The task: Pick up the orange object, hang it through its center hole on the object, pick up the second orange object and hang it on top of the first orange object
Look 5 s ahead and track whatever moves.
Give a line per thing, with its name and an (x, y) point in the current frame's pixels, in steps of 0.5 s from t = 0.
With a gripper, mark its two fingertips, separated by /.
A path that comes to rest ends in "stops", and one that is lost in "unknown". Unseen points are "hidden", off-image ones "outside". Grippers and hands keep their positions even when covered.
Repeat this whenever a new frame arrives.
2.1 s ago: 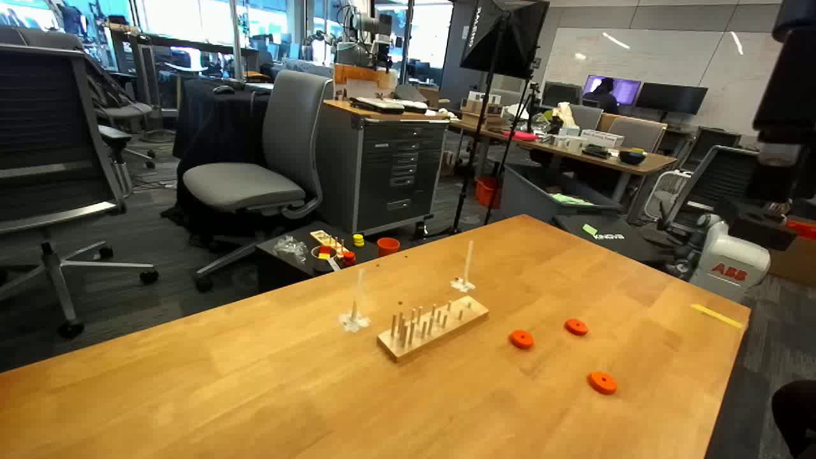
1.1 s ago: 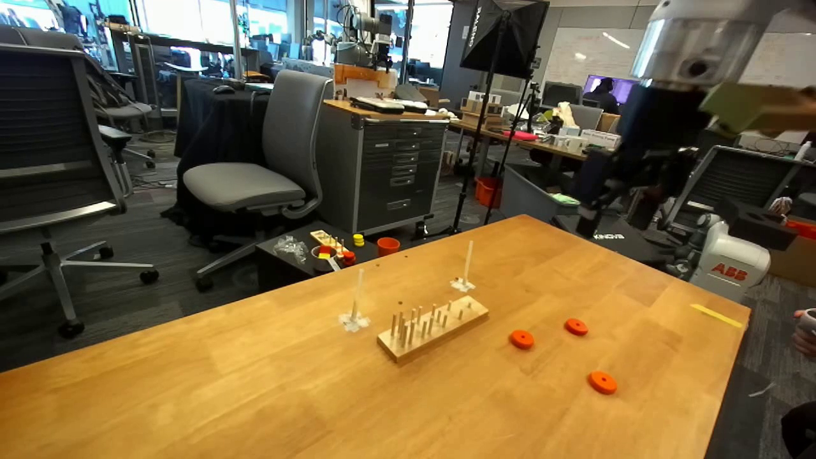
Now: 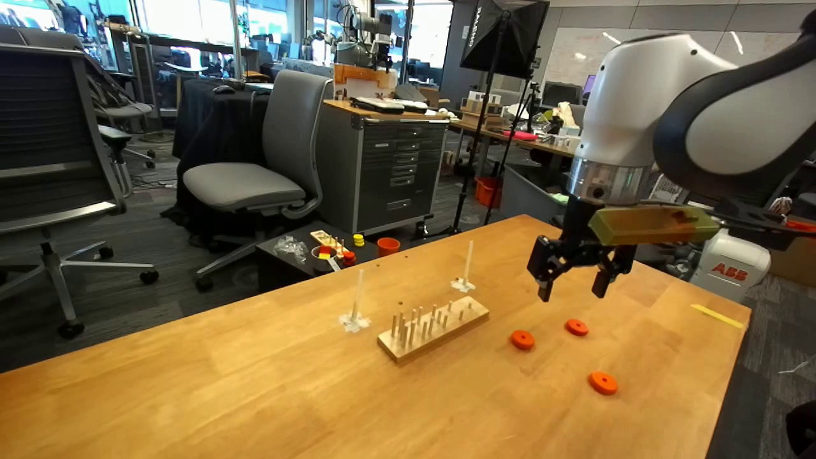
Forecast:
orange disc: (522, 339) (522, 339) (522, 339) (521, 339) (520, 339) (518, 338) (520, 328) (524, 314) (526, 301) (525, 300) (513, 300)
gripper: (595, 295)/(545, 299) (572, 334)/(521, 334) (548, 335)/(499, 334) (538, 339)/(489, 336) (536, 345)/(489, 337) (528, 343)/(506, 338) (520, 333)/(497, 328) (529, 321)/(506, 323) (536, 299)/(516, 306) (534, 297)/(514, 305) (526, 299)/(507, 307)

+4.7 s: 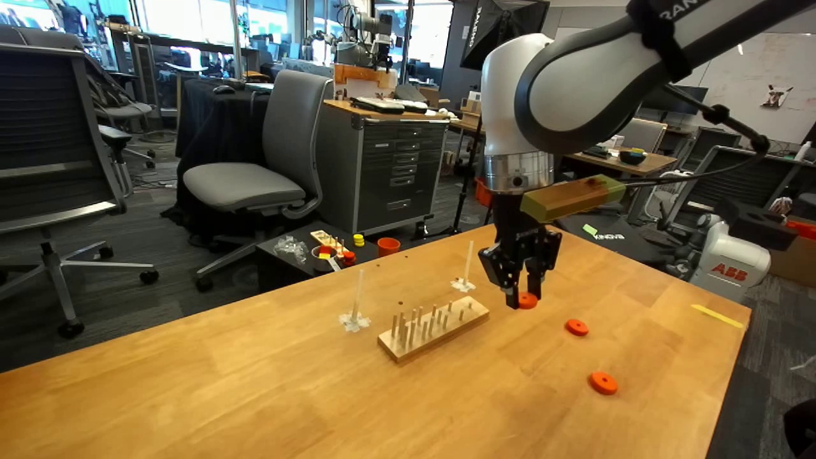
orange disc: (525, 301) (507, 300) (488, 301) (474, 306) (462, 304) (459, 304) (461, 306) (463, 308) (463, 311) (460, 316) (458, 317)
gripper: (534, 298)/(515, 306) (517, 298)/(499, 306) (497, 299)/(479, 305) (483, 305)/(464, 312) (468, 302)/(450, 309) (466, 303)/(448, 310) (471, 303)/(452, 309) (472, 308)/(453, 313) (473, 312)/(454, 316) (481, 298)/(443, 307) (497, 276)/(451, 289)

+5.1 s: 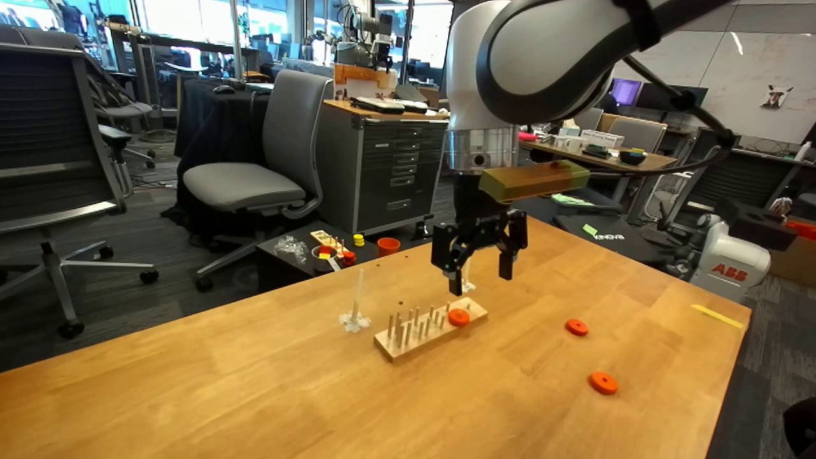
gripper: (504, 278)/(458, 293) (602, 330)/(563, 361) (680, 366)/(644, 402) (659, 371)/(618, 401) (603, 384)/(553, 392) (616, 375)/(562, 371) (628, 382)/(571, 375) (635, 372)/(580, 361) (629, 375)/(574, 361) (626, 393)/(569, 375) (629, 392)/(571, 371)

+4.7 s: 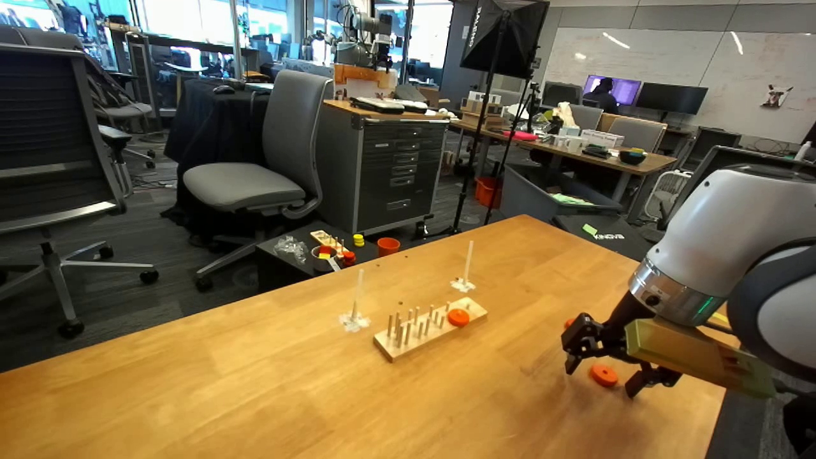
orange disc: (603, 375) (601, 374) (598, 374) (597, 373) (597, 372) (600, 373) (602, 380) (603, 390) (604, 395) (607, 400) (572, 369)
gripper: (626, 393)/(569, 374) (627, 394)/(576, 375) (614, 388)/(582, 376) (633, 392)/(576, 370) (637, 392)/(579, 371) (622, 385)/(583, 371) (613, 380)/(587, 370) (612, 393)/(586, 391) (611, 396)/(589, 397) (612, 400)/(590, 403) (583, 370)/(563, 376)

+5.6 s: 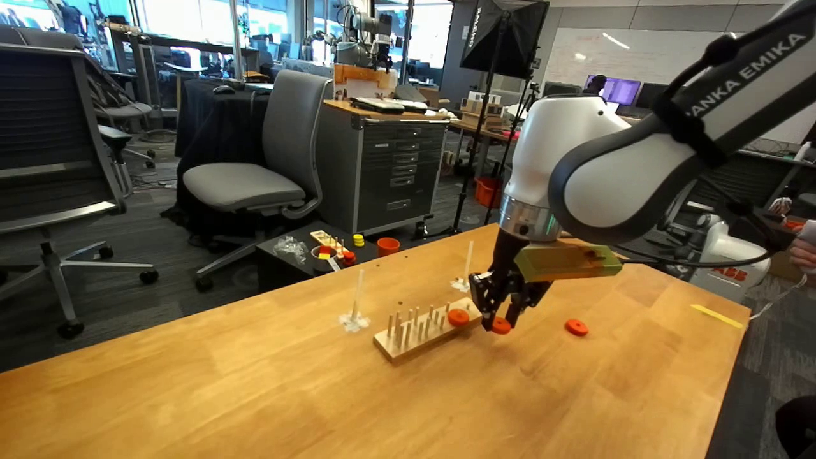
orange disc: (498, 325) (480, 316) (464, 307) (462, 305) (460, 303) (456, 303) (436, 310) (435, 309) (443, 308) (449, 309) (451, 310)
gripper: (509, 327)/(489, 329) (482, 311)/(461, 312) (473, 308)/(453, 310) (471, 306)/(451, 307) (470, 304)/(450, 305) (469, 303)/(449, 304) (446, 310)/(424, 312) (445, 311)/(422, 312) (453, 308)/(431, 309) (460, 311)/(437, 311) (462, 313)/(439, 313)

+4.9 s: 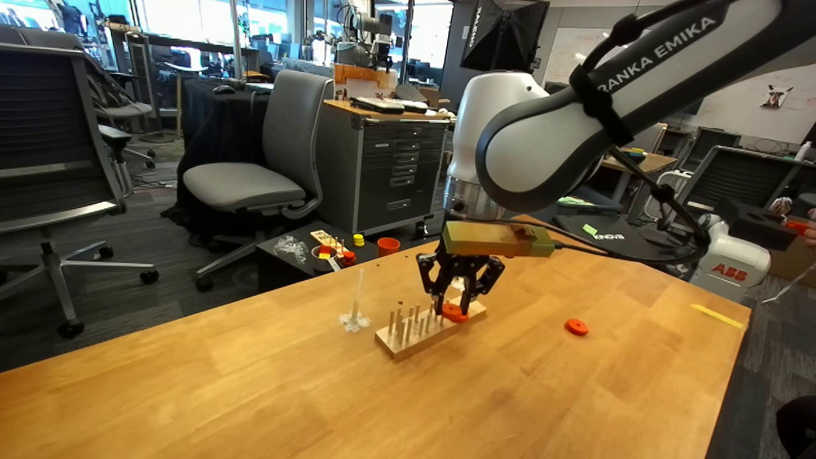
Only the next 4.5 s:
orange disc: (451, 310) (452, 304) (470, 303) (512, 317) (556, 363) (573, 388) (550, 337) (525, 275) (506, 256) (488, 248)
gripper: (461, 312)/(439, 312) (462, 313)/(439, 313) (472, 288)/(449, 287) (515, 302)/(489, 305) (572, 371)/(547, 381) (579, 382)/(554, 393) (557, 337)/(532, 341) (534, 277)/(509, 274) (516, 239)/(493, 233) (499, 246)/(476, 240)

